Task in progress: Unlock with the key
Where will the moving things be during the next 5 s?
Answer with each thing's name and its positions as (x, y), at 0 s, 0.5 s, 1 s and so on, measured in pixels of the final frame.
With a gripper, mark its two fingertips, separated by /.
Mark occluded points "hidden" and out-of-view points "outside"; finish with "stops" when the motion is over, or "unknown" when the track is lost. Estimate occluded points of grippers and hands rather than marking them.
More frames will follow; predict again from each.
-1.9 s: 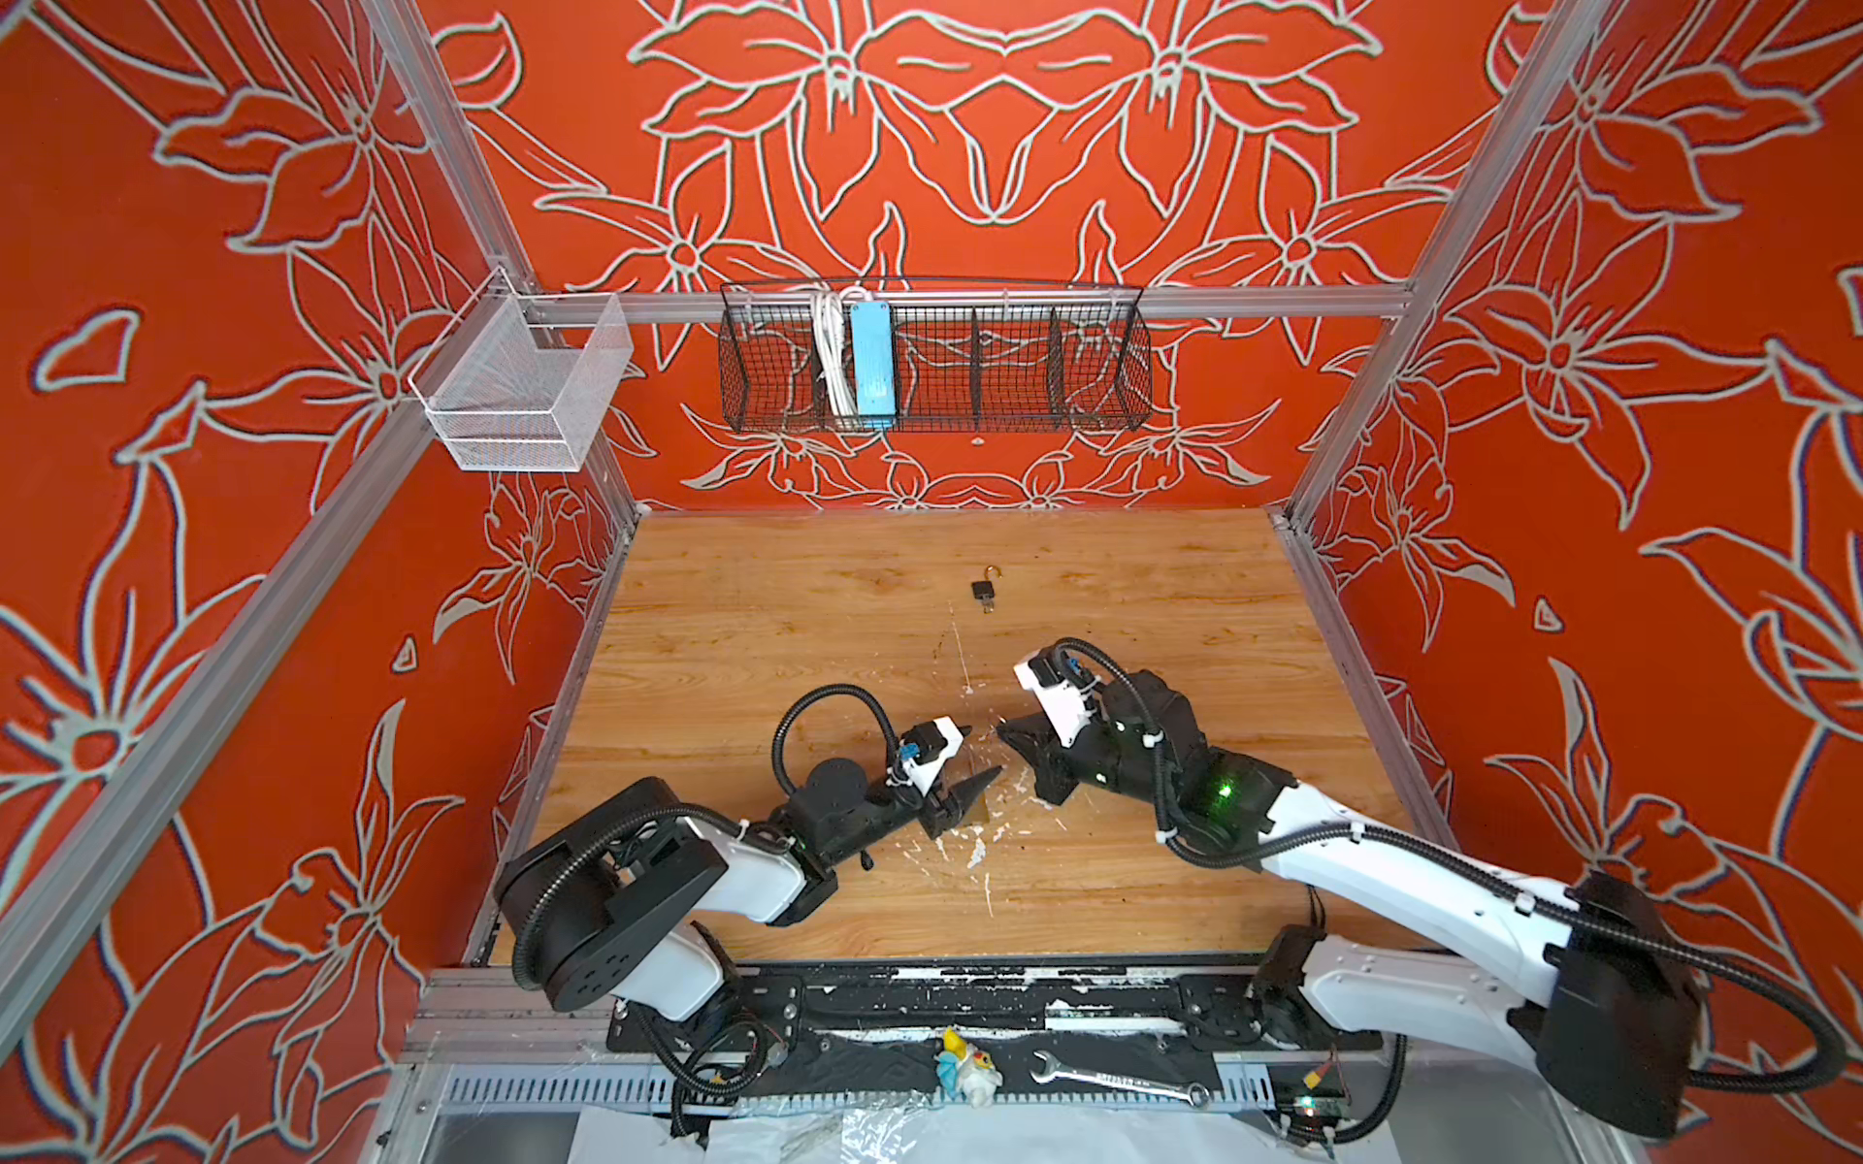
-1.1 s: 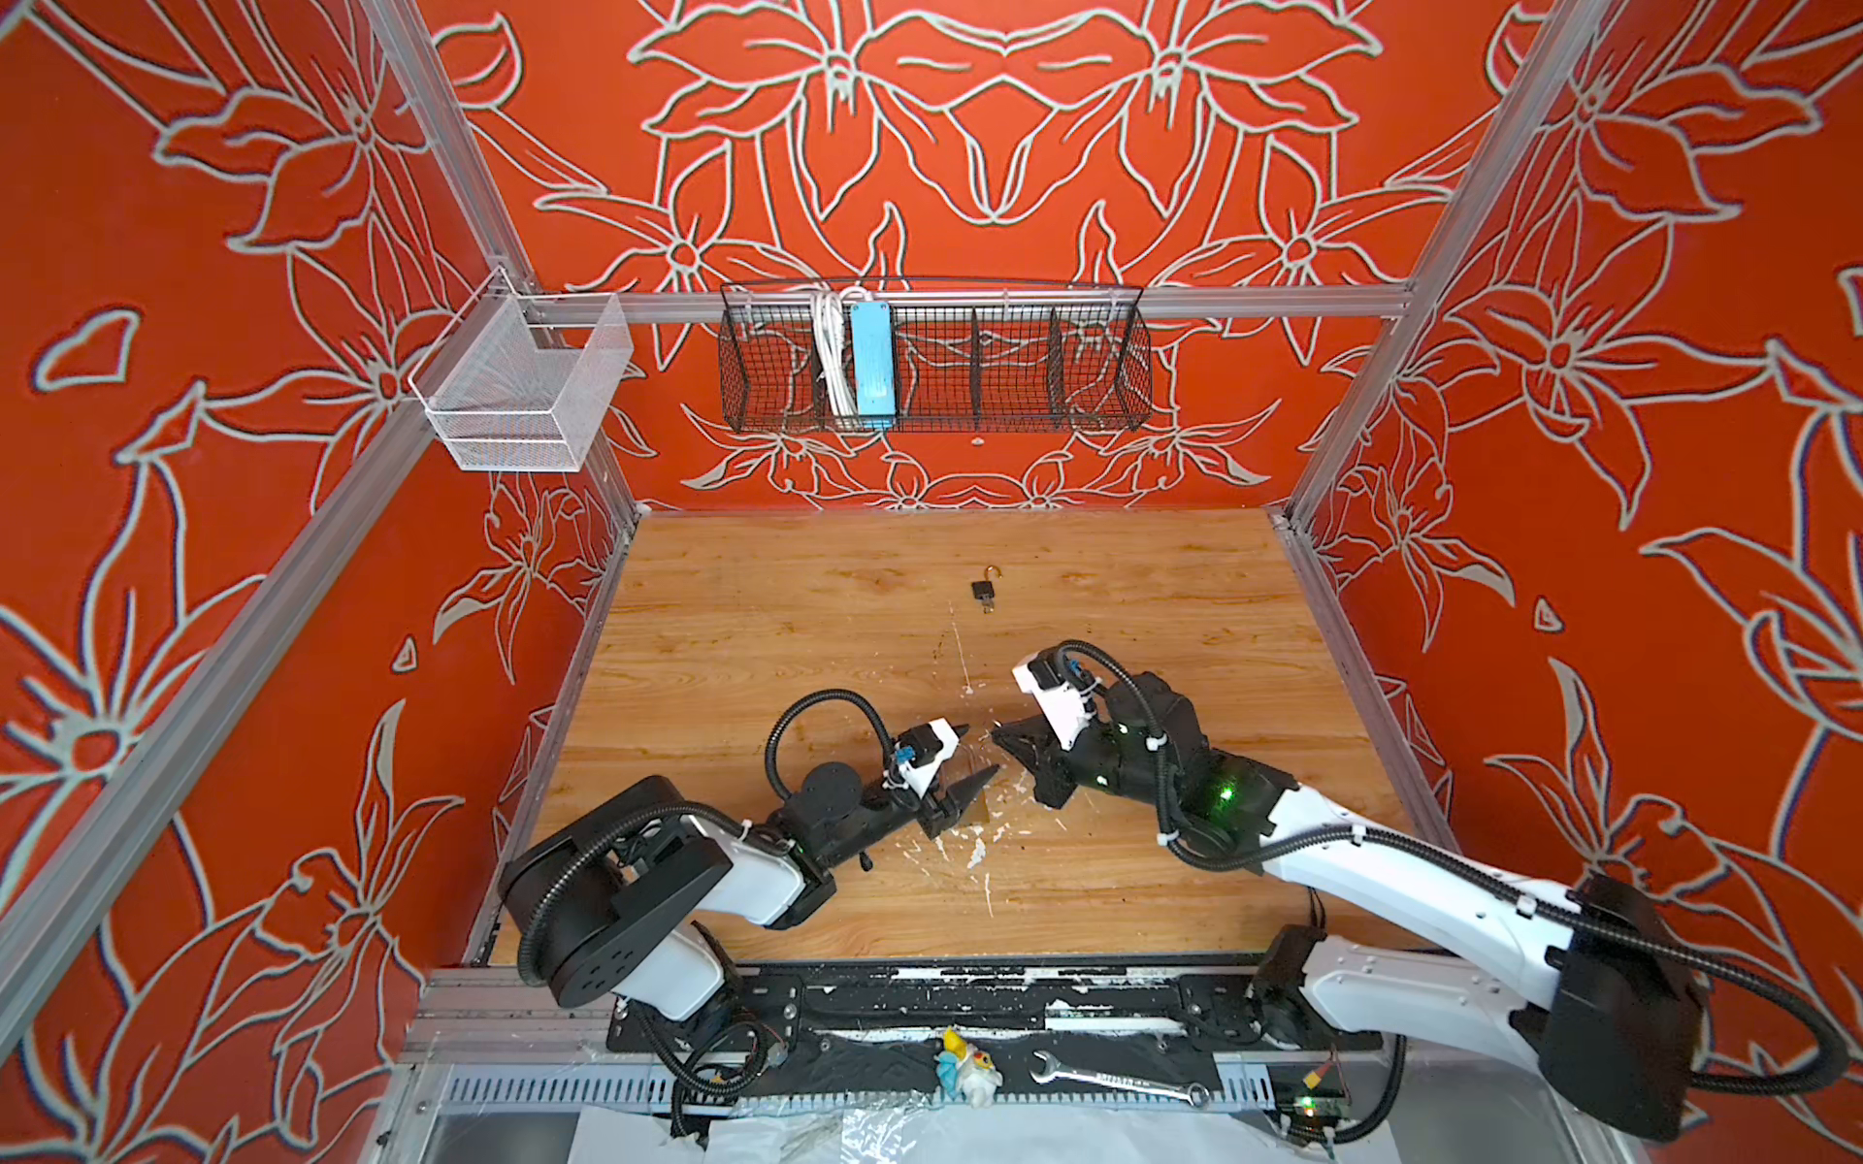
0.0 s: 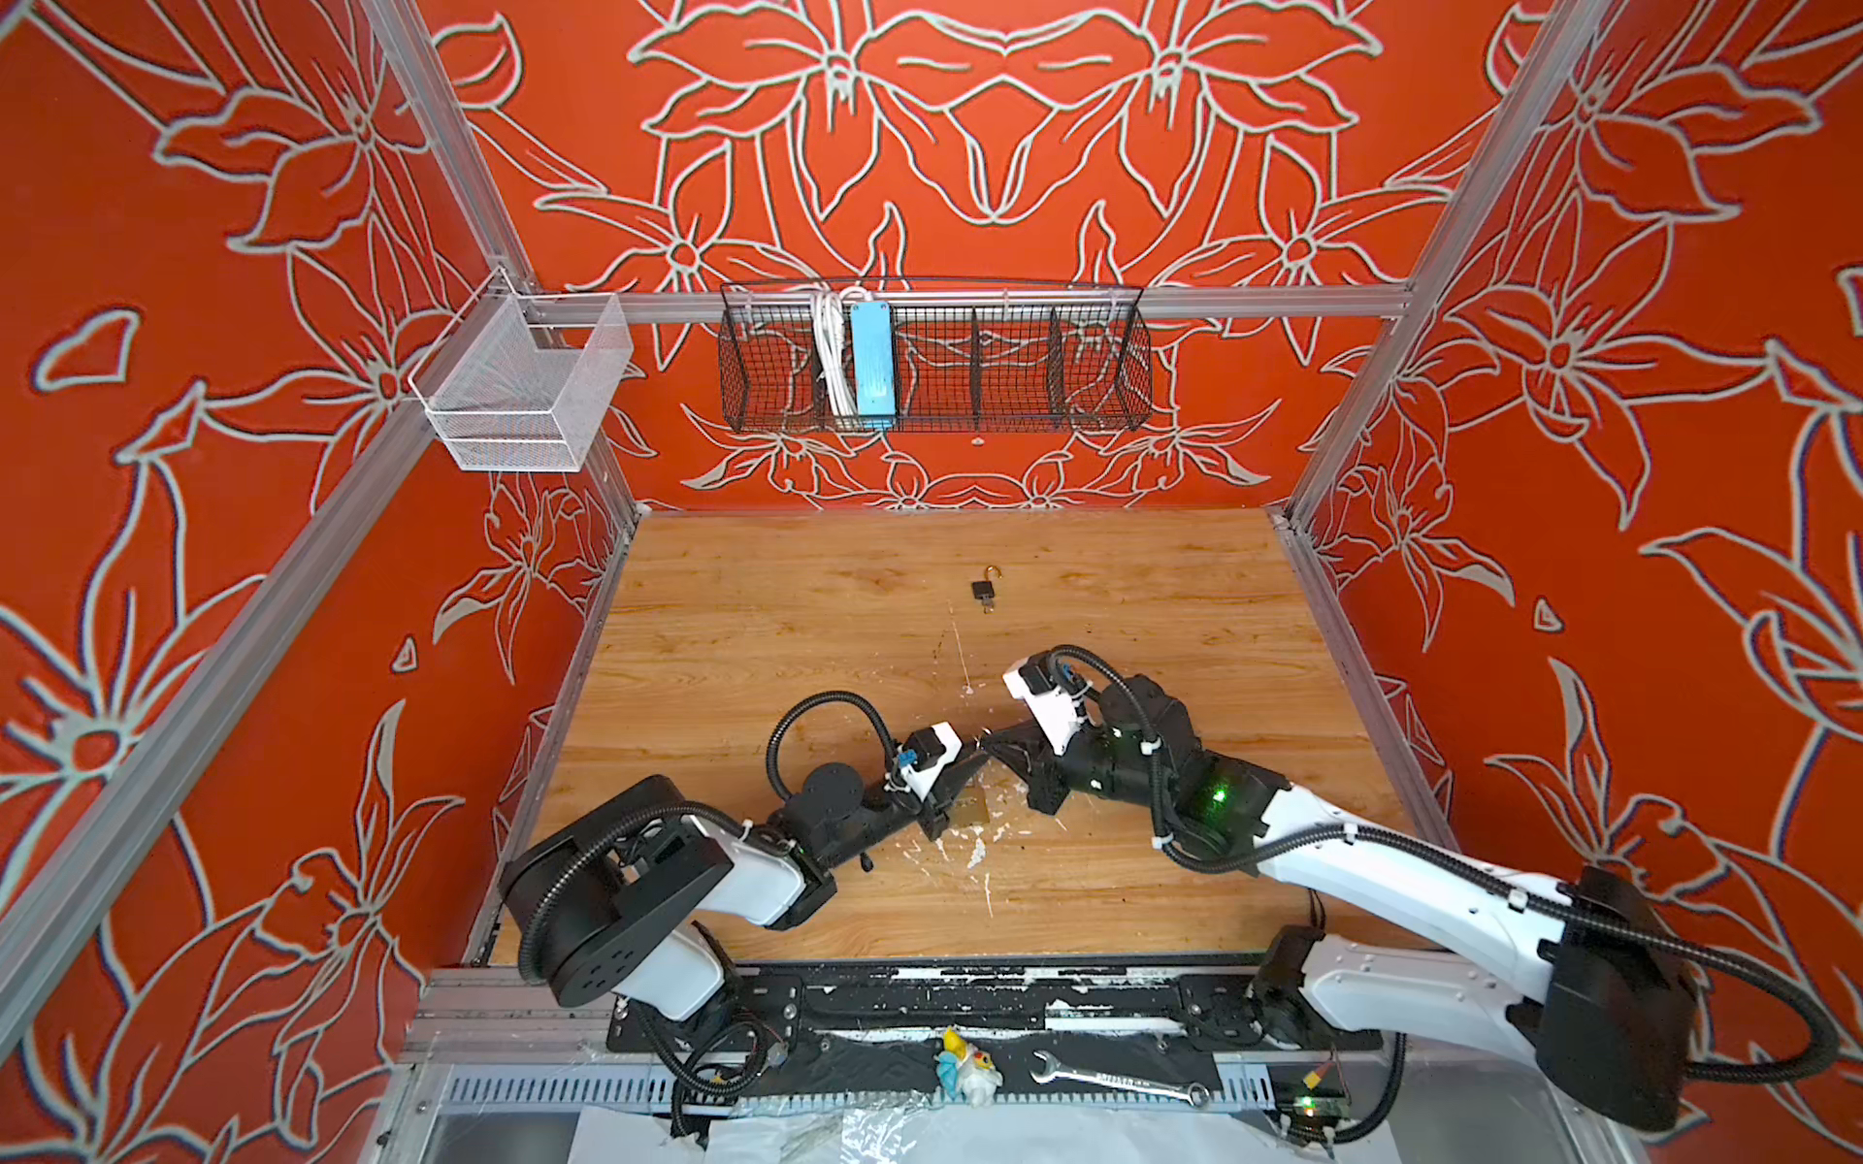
small silver key: (981, 739) (984, 742) (990, 745) (996, 748) hidden hidden hidden (1007, 829) stops
robot's left gripper: (982, 747)/(989, 757) (985, 755)/(986, 756) (989, 756)/(990, 758) (989, 758)/(990, 760) (1003, 747)/(1003, 749) (996, 811)/(997, 814) (996, 817)/(996, 819) (999, 828)/(999, 830) stops
robot's right gripper: (982, 744)/(983, 742) (984, 745)/(986, 743) (999, 741)/(1000, 739) (1005, 741)/(1006, 740) (1039, 713)/(1078, 697) (1078, 739)/(1125, 716) (1036, 807)/(1059, 758) (1035, 819)/(1054, 769) (1031, 822)/(1048, 776) (1020, 831)/(1031, 790) (1009, 838)/(1019, 798)

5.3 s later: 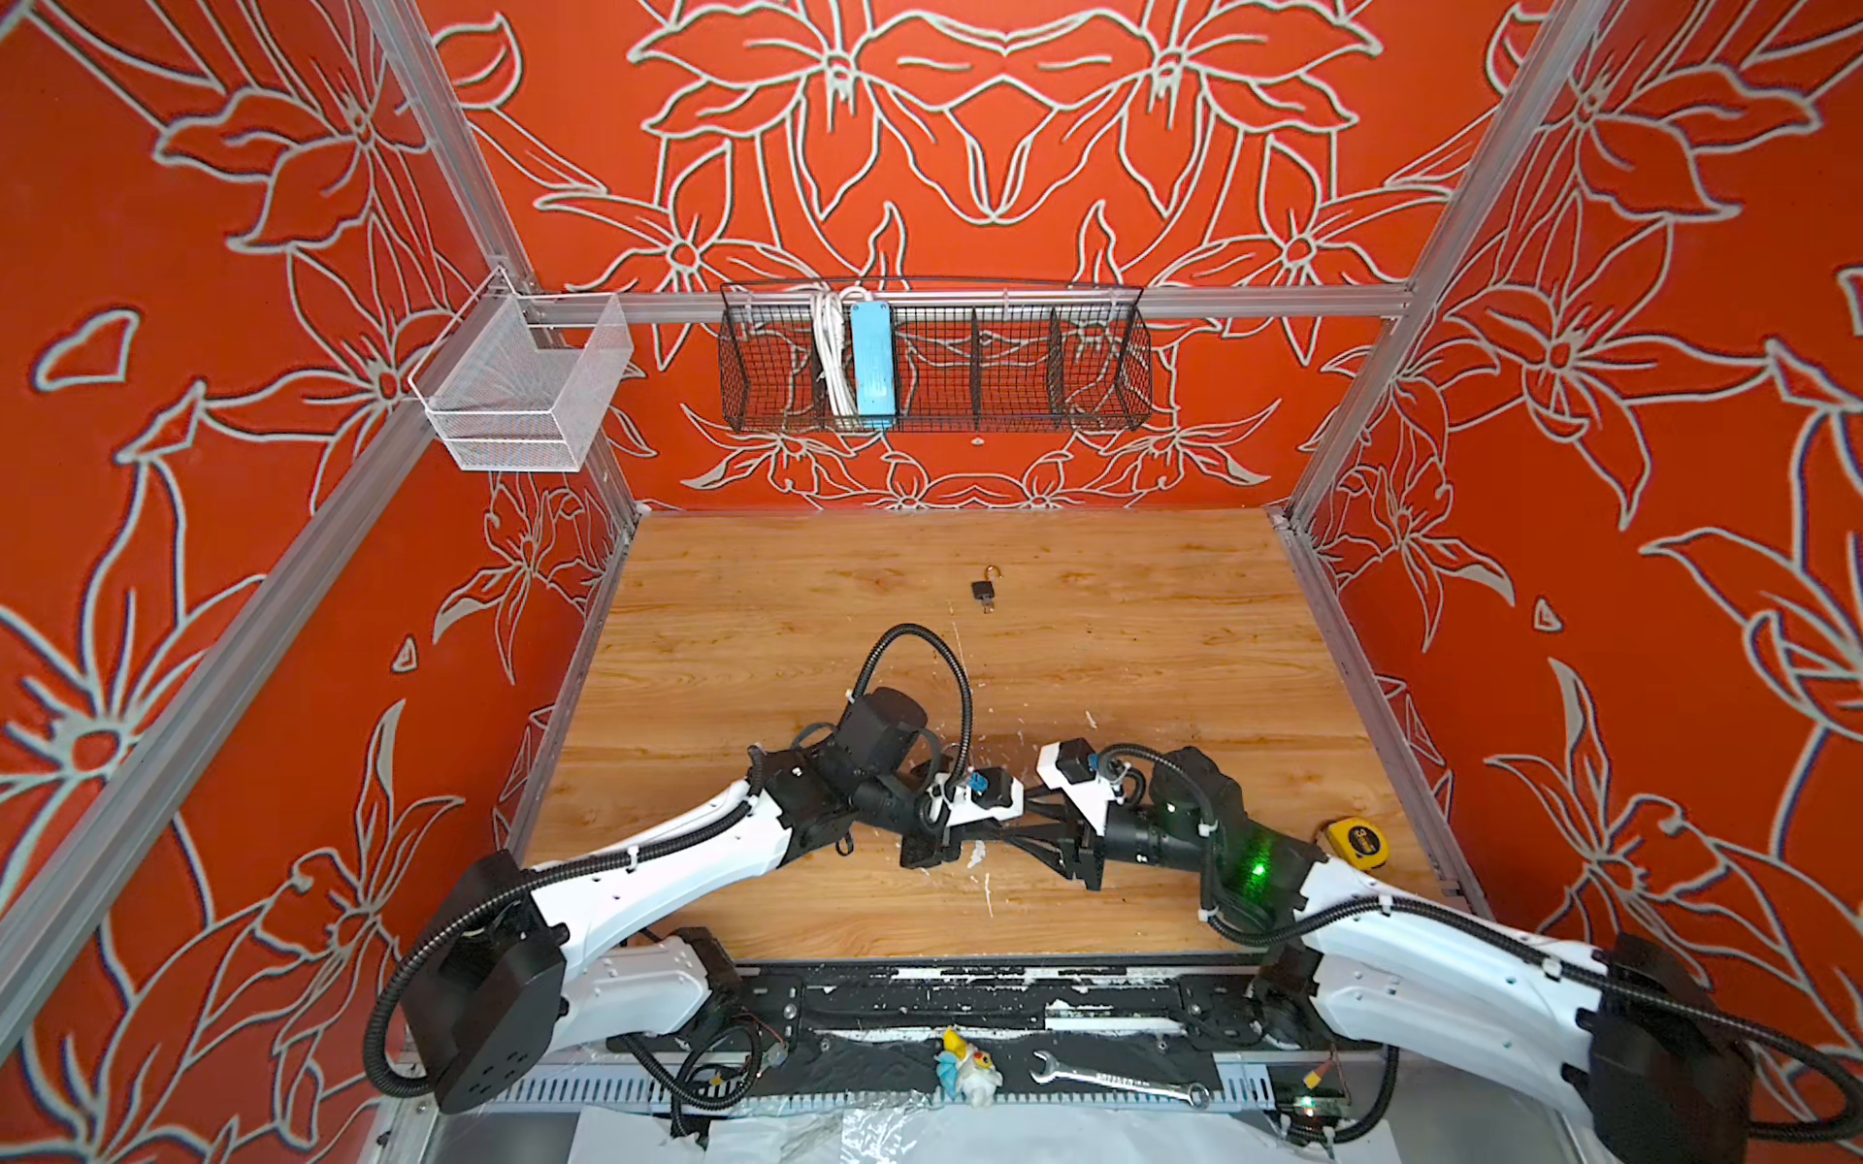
small silver key: (1007, 829) hidden hidden hidden hidden (1001, 812) (1022, 784) (1055, 745) (1078, 720) stops
robot's left gripper: (1002, 834)/(1001, 836) (1000, 831)/(1000, 833) (1000, 826)/(1000, 828) (997, 829)/(997, 831) (998, 827)/(998, 829) (993, 829)/(993, 831) (970, 756)/(988, 841) (940, 702)/(990, 760) (941, 707)/(1005, 729) (909, 728)/(982, 727) (917, 803)/(977, 788)
robot's right gripper: (1001, 834)/(1010, 802) (1002, 822)/(1007, 804) (1008, 816)/(1010, 810) (1006, 819)/(1006, 816) (1005, 820)/(1008, 811) (1000, 820)/(1001, 817) (1033, 779)/(1035, 776) (1059, 741)/(1061, 740) (1092, 723)/(1094, 723) stops

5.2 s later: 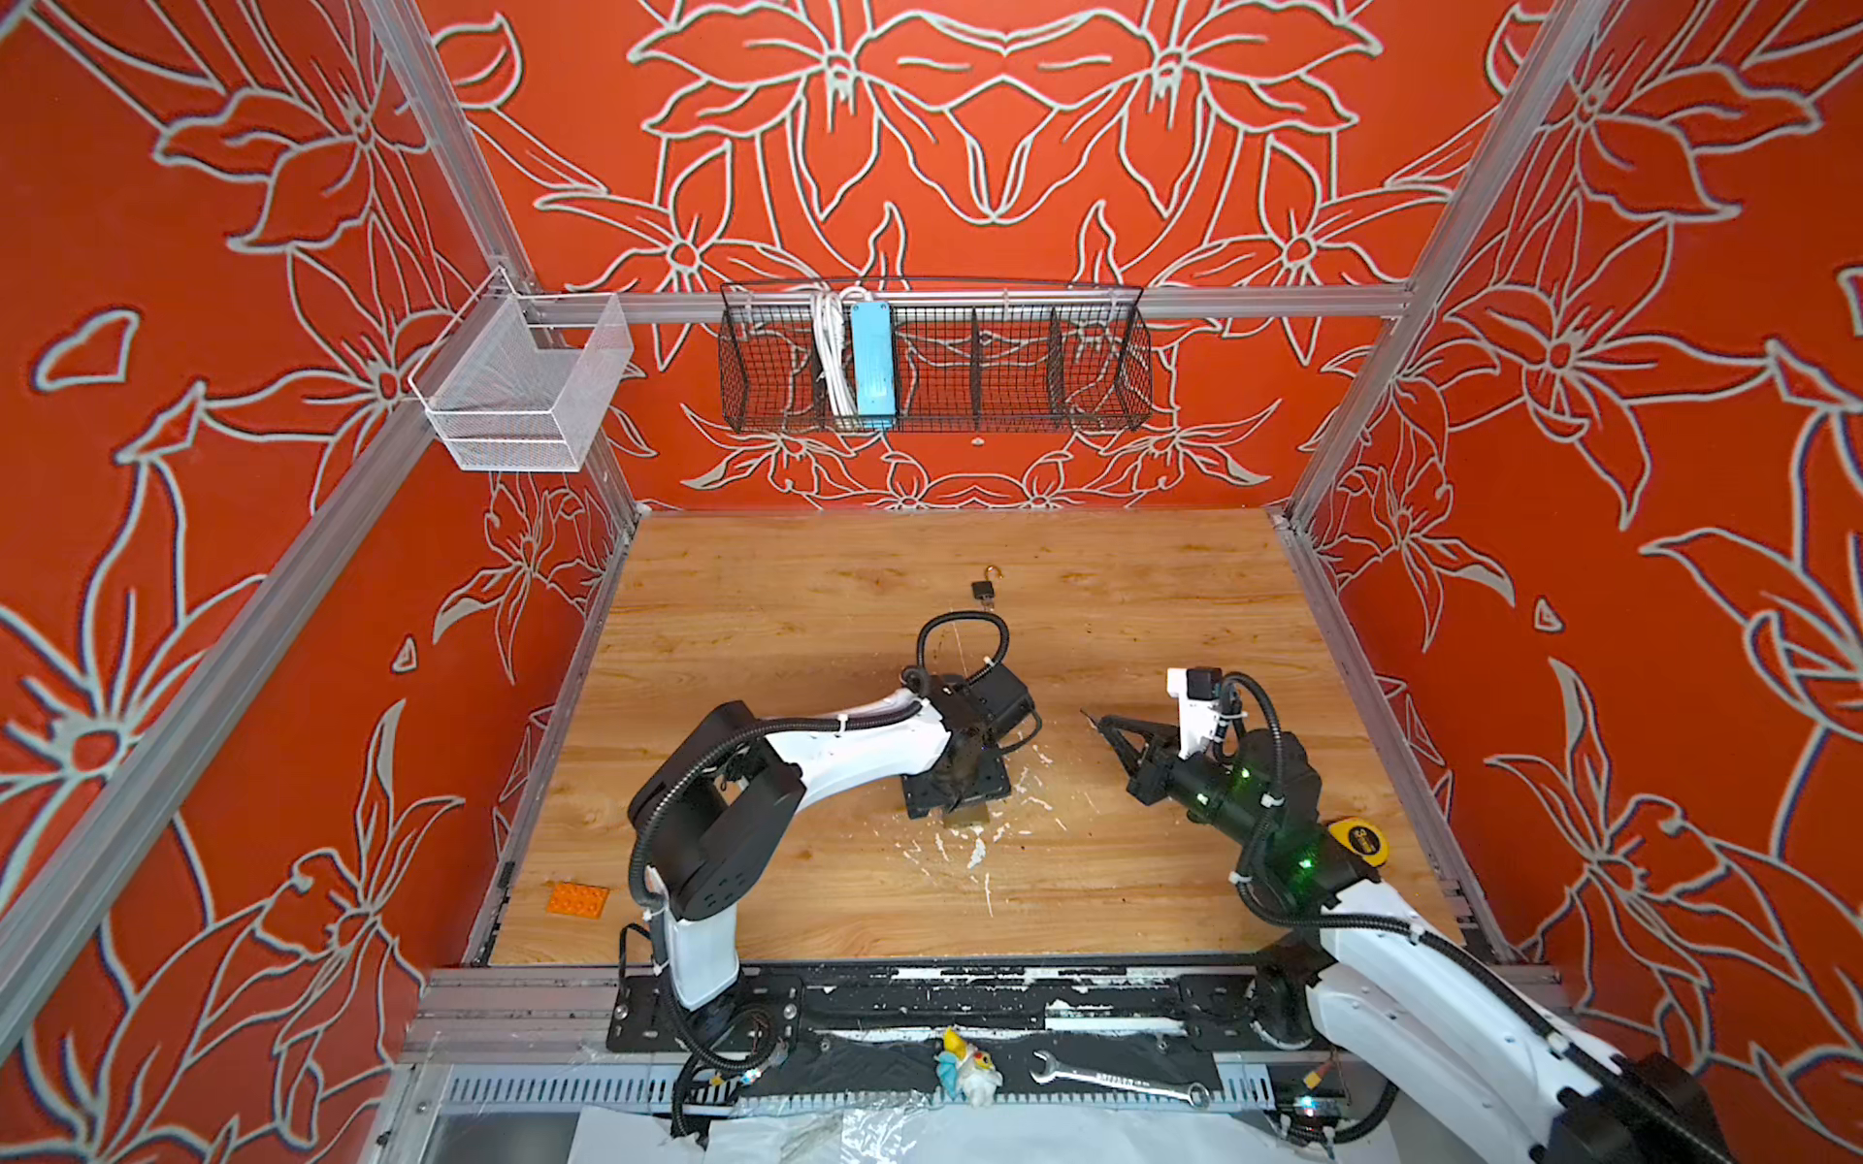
brass padlock with long shackle: (964, 792) (964, 792) (964, 792) (964, 792) hidden (927, 666) (902, 666) (908, 652) (897, 675) (870, 701) (865, 699)
small silver key: (1092, 719) (1092, 719) (1092, 719) (1093, 719) (1100, 719) (1117, 707) (1072, 690) (1048, 698) (1022, 716) (1001, 733) (971, 724)
robot's left gripper: (930, 802)/(987, 787) (941, 805)/(990, 793) (943, 815)/(988, 806) (946, 813)/(986, 805) (934, 728)/(974, 718) (913, 691)/(949, 684) (880, 690)/(914, 678) (903, 680)/(939, 673) (901, 703)/(930, 688) (892, 726)/(907, 702) (894, 721)/(902, 693)
robot's right gripper: (1103, 722)/(1105, 721) (1105, 721)/(1107, 720) (1105, 722)/(1107, 722) (1105, 724)/(1107, 724) (1114, 721)/(1115, 721) (1131, 702)/(1134, 701) (1078, 679)/(1080, 678) (1055, 702)/(1057, 701) (1031, 721)/(1033, 719) (1008, 735)/(1010, 734) (979, 748)/(980, 746)

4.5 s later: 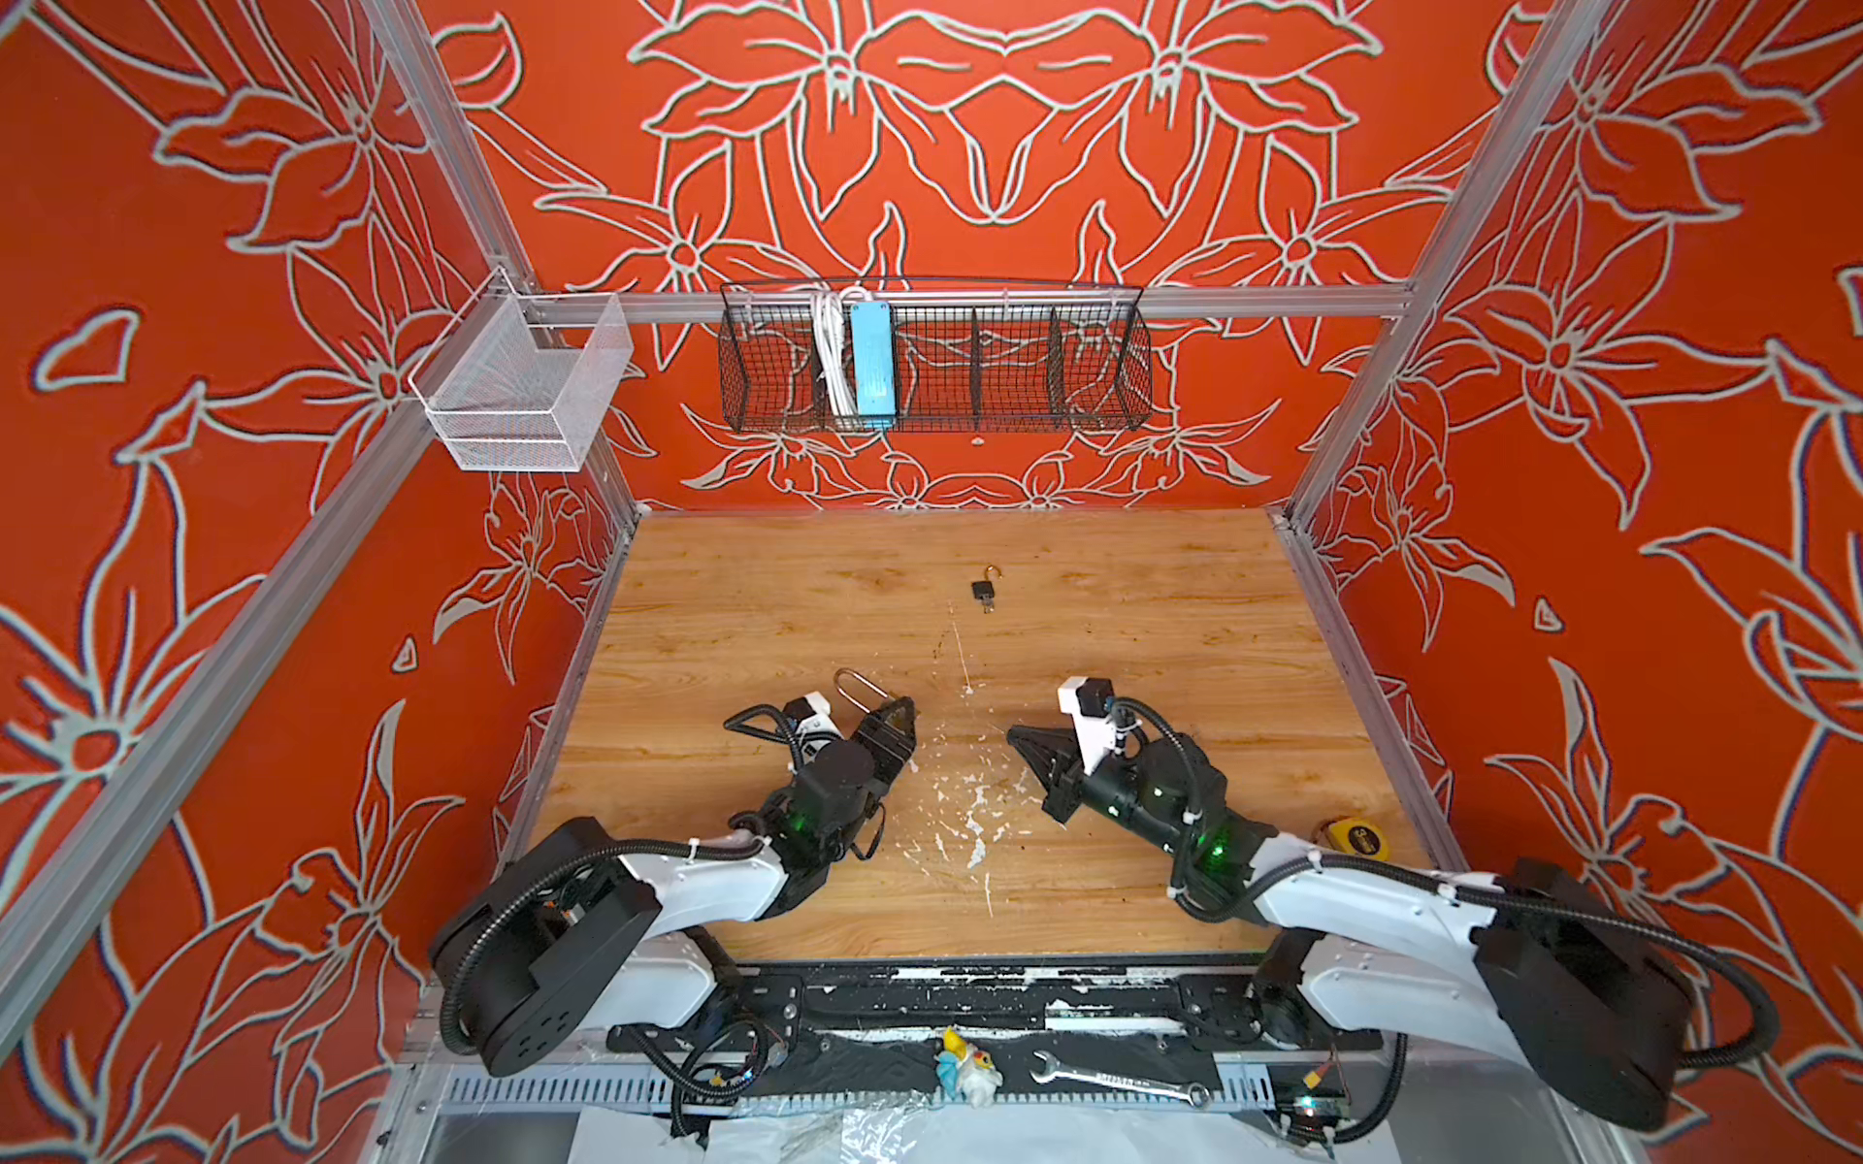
small silver key: (1001, 733) (971, 724) (941, 715) (929, 726) stops
robot's right gripper: (1008, 735)/(1010, 734) (979, 748)/(980, 746) (947, 717)/(949, 716) (933, 734)/(935, 732) stops

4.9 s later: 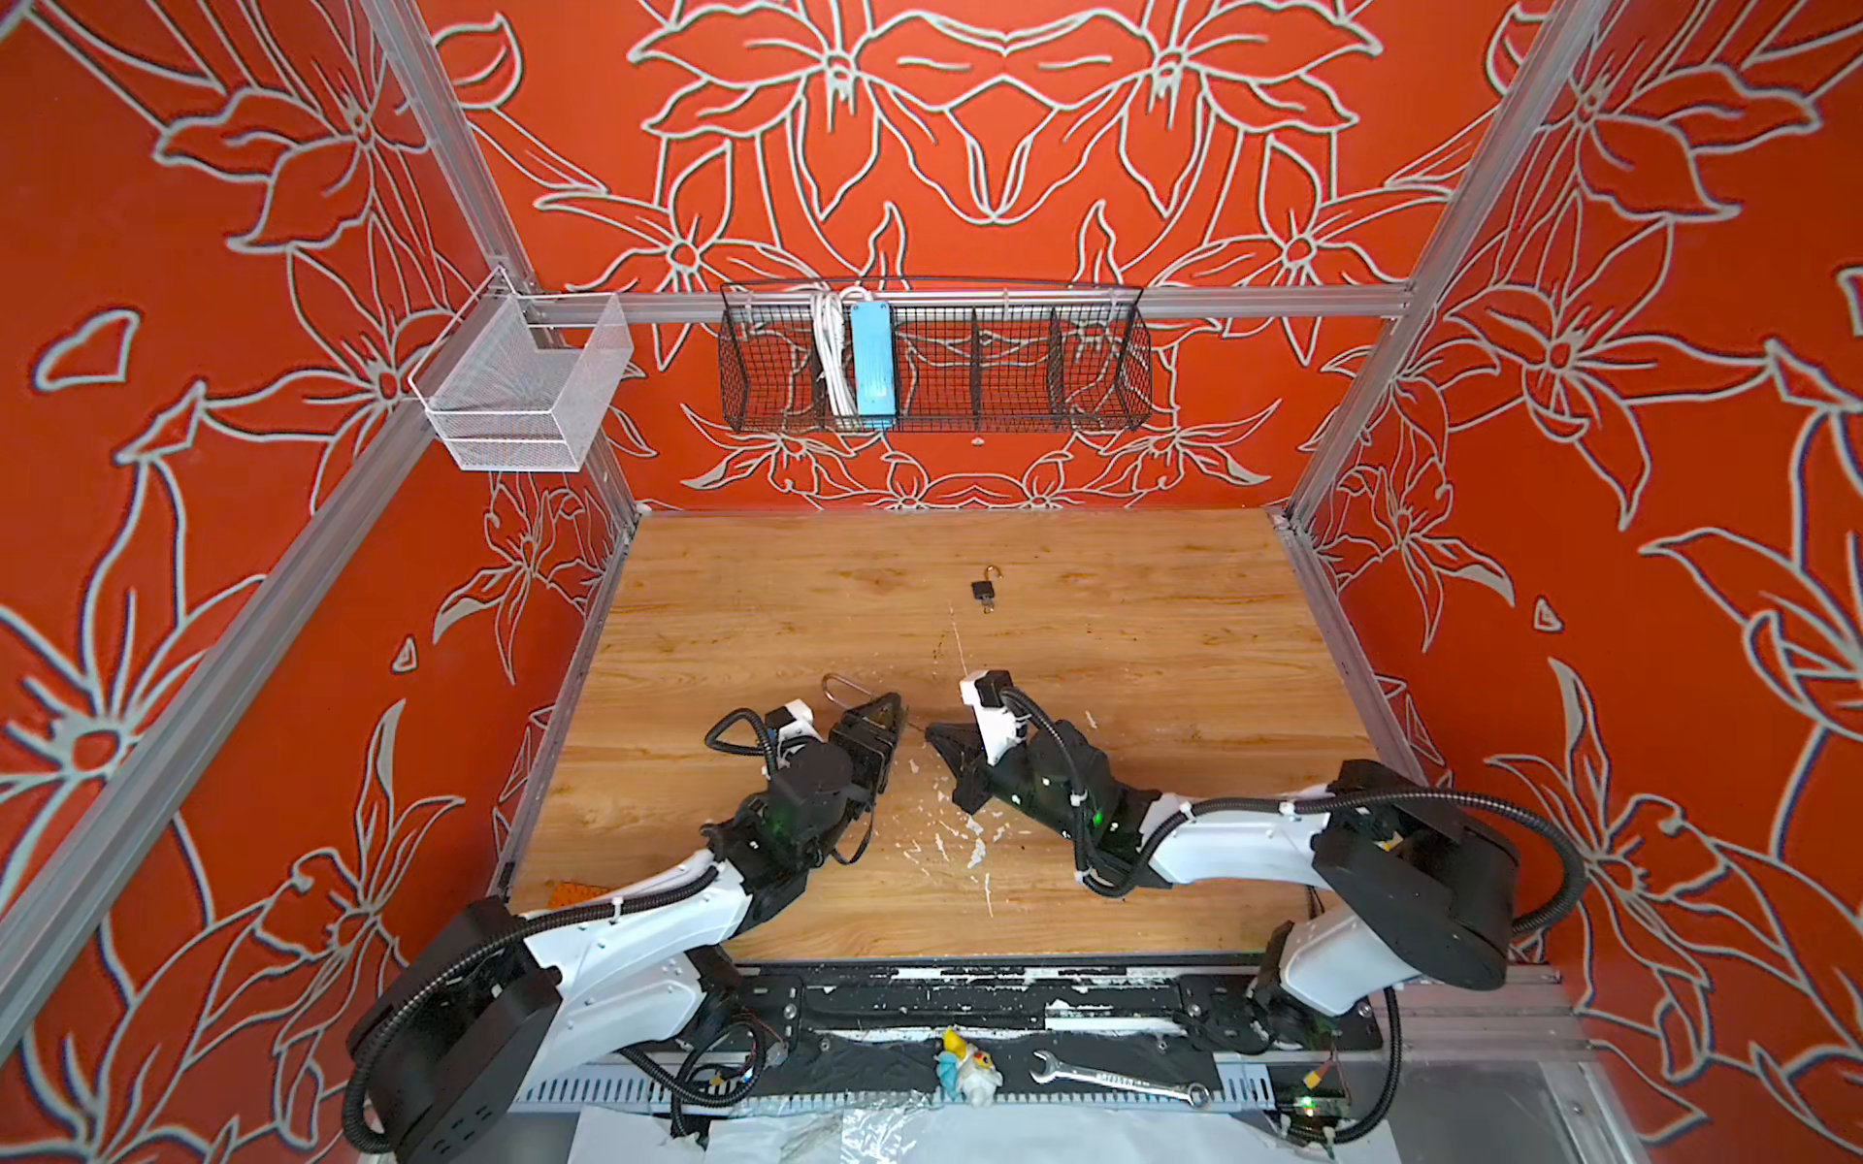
brass padlock with long shackle: (859, 698) (859, 698) (861, 701) (859, 699) (856, 696) (853, 694) (850, 692) (847, 690) (858, 690) (871, 687) (908, 683)
robot's right gripper: (929, 730)/(931, 729) (926, 729)/(928, 727) (923, 730)/(924, 729) (923, 727)/(925, 726) (912, 734)/(914, 734) (913, 724)/(915, 724) (901, 722)/(903, 721) (896, 722)/(898, 721) (899, 721)/(902, 720) (903, 733)/(935, 714) (1041, 654)/(1087, 639)

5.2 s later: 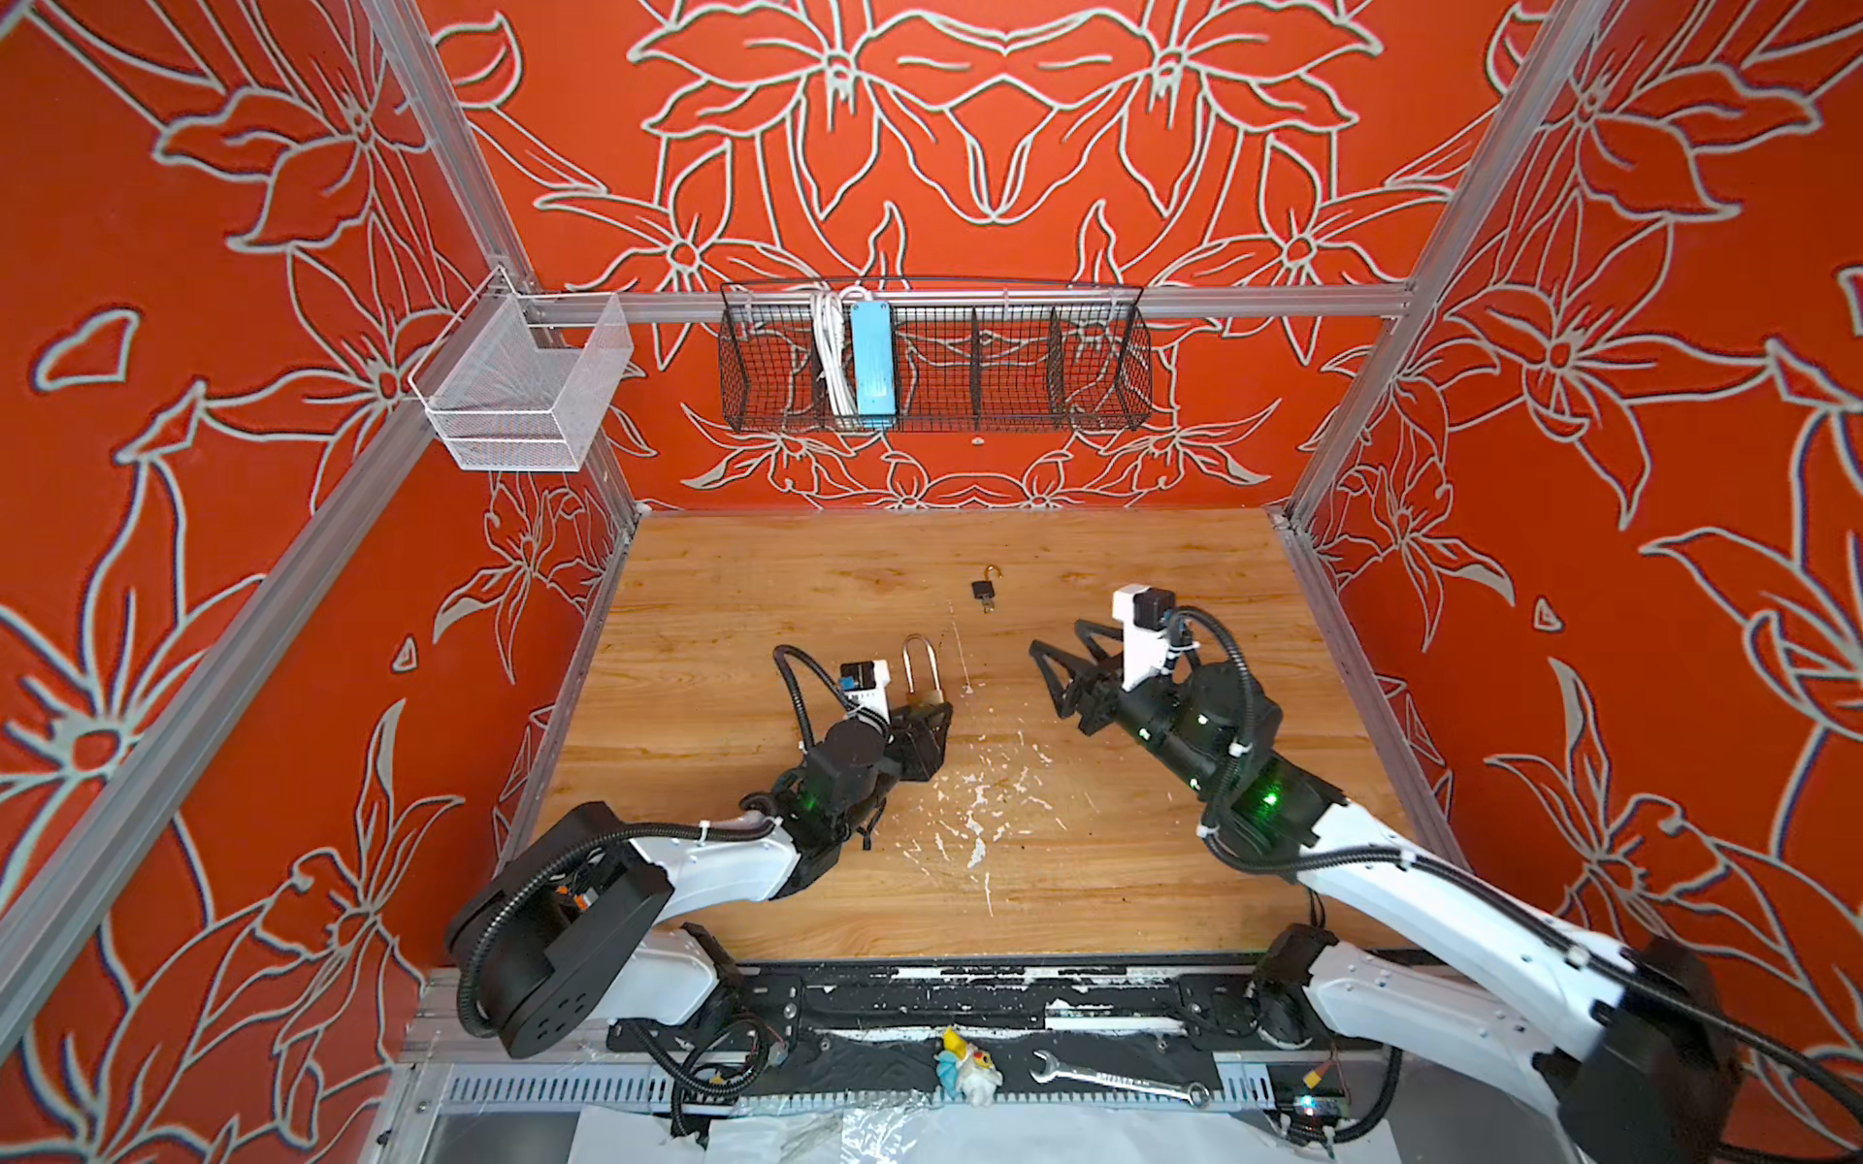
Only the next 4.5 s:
brass padlock with long shackle: (923, 681) (983, 703) (995, 715) (1010, 715) (1021, 724) (1009, 755) (1000, 761) (996, 757) (962, 712) (918, 670)
robot's left gripper: (914, 708)/(947, 707) (969, 723)/(1001, 744) (981, 728)/(1013, 752) (979, 724)/(1014, 751) (968, 710)/(1006, 791) (972, 745)/(993, 806) (996, 766)/(1004, 805) (1001, 777)/(1003, 789) (966, 722)/(973, 728) (932, 699)/(939, 699)
robot's right gripper: (1030, 648)/(1071, 629) (998, 712)/(1024, 689) (1003, 709)/(1017, 701) (1004, 704)/(1007, 702) (1029, 717)/(1032, 713) (1010, 756)/(1011, 751) (1009, 753)/(1010, 748) (1008, 742)/(1010, 738) (1027, 710)/(1067, 676) (978, 758)/(1014, 718)

